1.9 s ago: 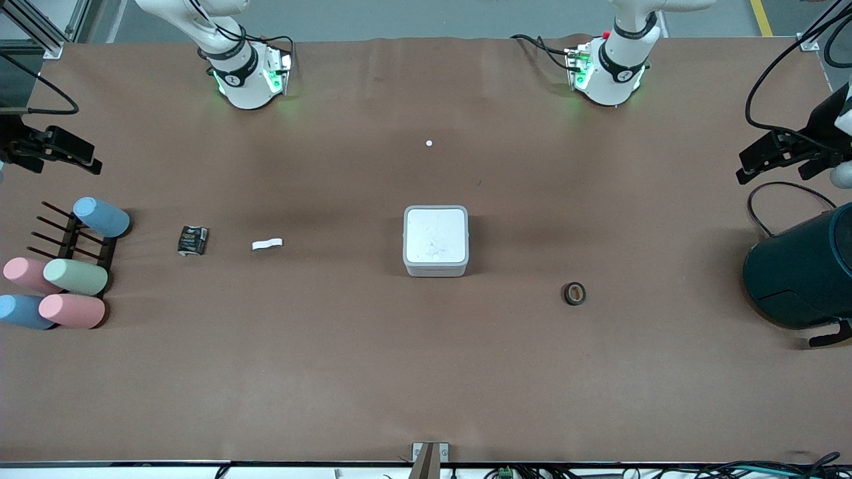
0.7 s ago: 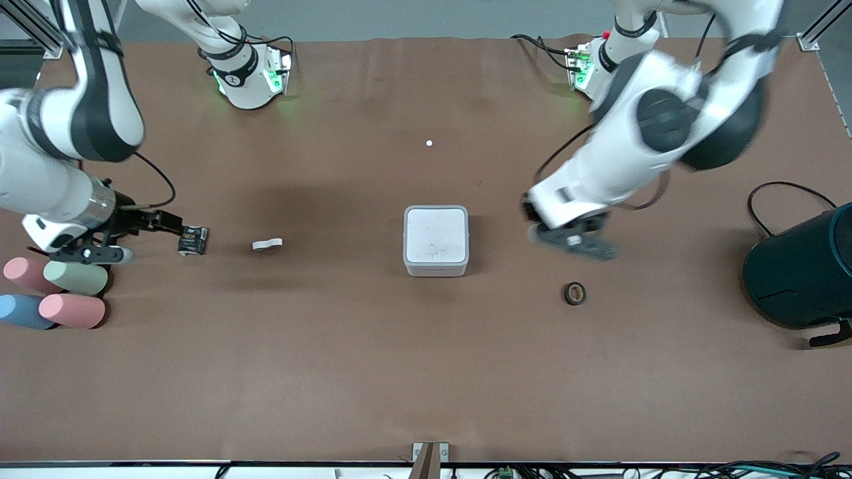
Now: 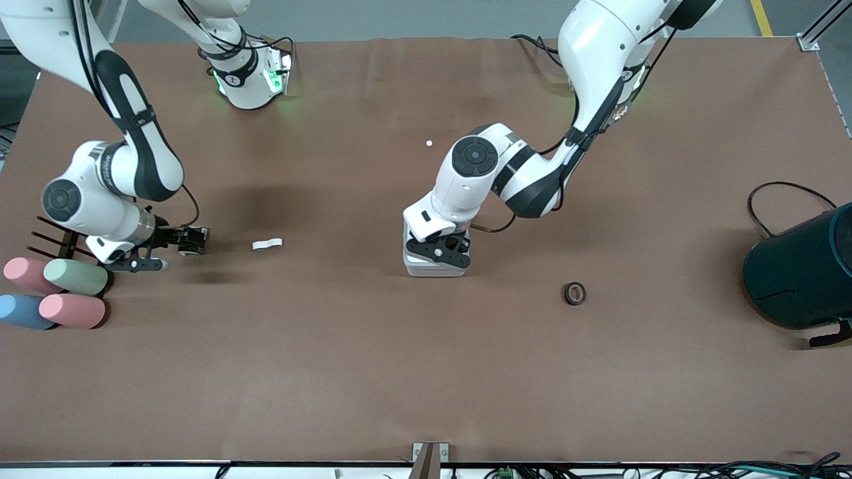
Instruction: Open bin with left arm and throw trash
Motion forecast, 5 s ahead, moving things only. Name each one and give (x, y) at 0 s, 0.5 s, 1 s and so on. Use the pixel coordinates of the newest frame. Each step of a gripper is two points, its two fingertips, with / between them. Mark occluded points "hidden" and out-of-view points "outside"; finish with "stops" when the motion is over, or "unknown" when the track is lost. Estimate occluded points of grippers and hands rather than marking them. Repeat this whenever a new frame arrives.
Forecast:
small black packet: (193, 239) (193, 239) (193, 239) (243, 244) (302, 248) (403, 250) (429, 243) stops
robot's left gripper: (431, 254)/(431, 254) (433, 257)/(434, 257) (488, 264)/(488, 264) (572, 298)/(593, 303) (566, 298)/(601, 307) (561, 294)/(591, 300) (566, 296)/(583, 300) (554, 297)/(573, 300) (506, 277)/(524, 278) (456, 251)/(474, 251) (449, 252)/(466, 252)
robot's right gripper: (166, 244)/(199, 243) (177, 238)/(207, 238) (192, 230)/(205, 230) (195, 241)/(207, 243) (305, 238)/(317, 244) (404, 248)/(415, 254) (427, 231)/(438, 236) (422, 230)/(439, 238) (397, 228)/(429, 245) (298, 243)/(331, 261) (232, 233)/(258, 254)

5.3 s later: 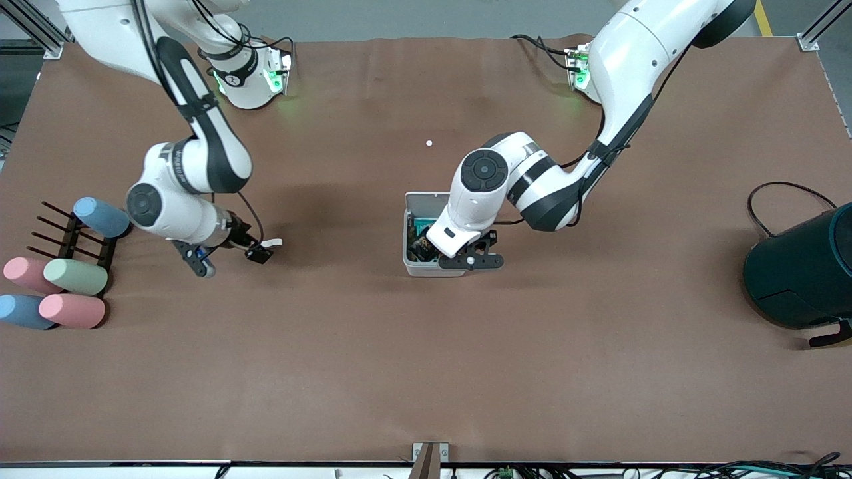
white wrapper strip: (268, 243) (268, 243) (285, 247) (302, 250) (325, 252) (396, 245) (427, 240) stops
robot's left gripper: (449, 253)/(466, 252) (440, 250)/(470, 251) (445, 256)/(483, 255) (537, 270)/(581, 264) (627, 248)/(677, 245) (730, 180)/(787, 176) (745, 181)/(803, 179) stops
robot's right gripper: (248, 229)/(269, 253) (258, 222)/(275, 247) (264, 233)/(275, 254) (271, 252)/(274, 257) (323, 251)/(327, 258) (401, 240)/(407, 245) (421, 231)/(426, 236) (426, 230)/(431, 234) (421, 228)/(436, 237) (418, 226)/(439, 239) (374, 239)/(400, 259)

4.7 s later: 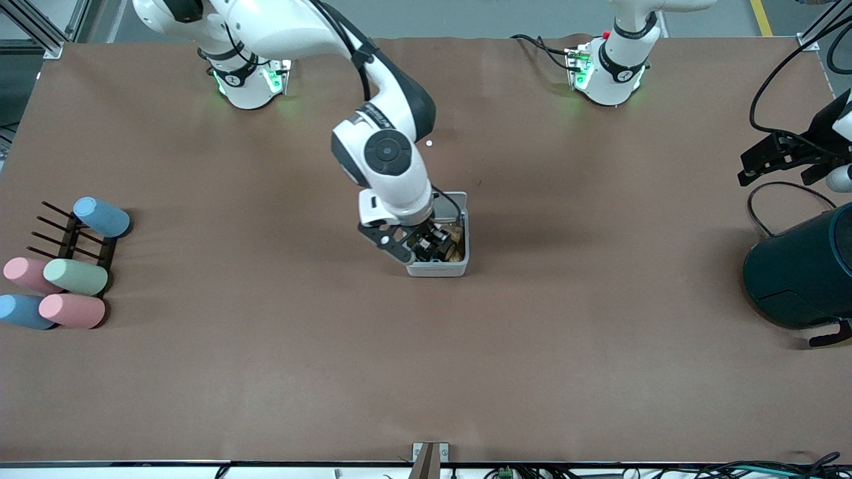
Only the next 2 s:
robot's left gripper: (743, 182)/(801, 180) (747, 182)/(805, 180) (758, 183)/(817, 179) stops
robot's right gripper: (413, 230)/(437, 247) (307, 229)/(336, 250) (138, 184)/(179, 196) (31, 160)/(85, 157) (43, 160)/(99, 154)

